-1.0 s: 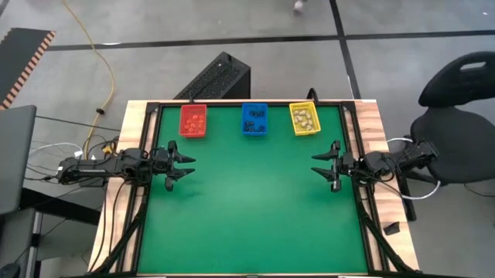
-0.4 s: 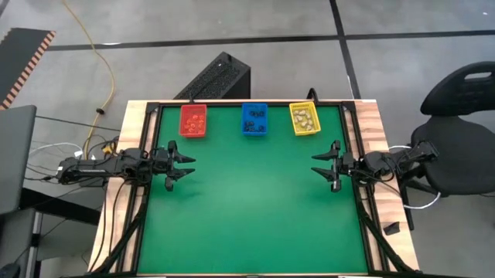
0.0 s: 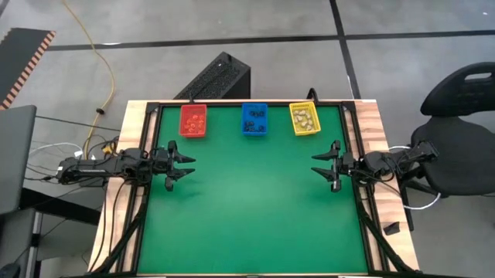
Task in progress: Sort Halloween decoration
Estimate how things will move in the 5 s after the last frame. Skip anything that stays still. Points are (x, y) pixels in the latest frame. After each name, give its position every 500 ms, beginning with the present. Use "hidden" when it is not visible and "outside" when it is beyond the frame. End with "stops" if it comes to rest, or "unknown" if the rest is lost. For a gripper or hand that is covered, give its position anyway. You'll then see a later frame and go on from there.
black office chair: (461, 139) (461, 139) (461, 139) (461, 139) (461, 139) (461, 139) (461, 139) (461, 139) (462, 141) (469, 167) (476, 235)

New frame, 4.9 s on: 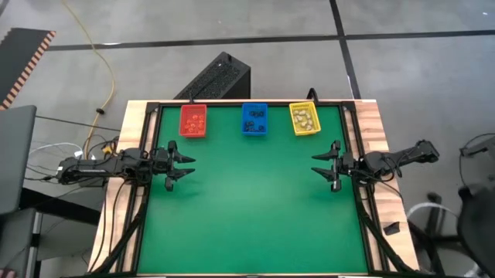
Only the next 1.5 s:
black office chair: (478, 229) (469, 263) (467, 267) (466, 272)

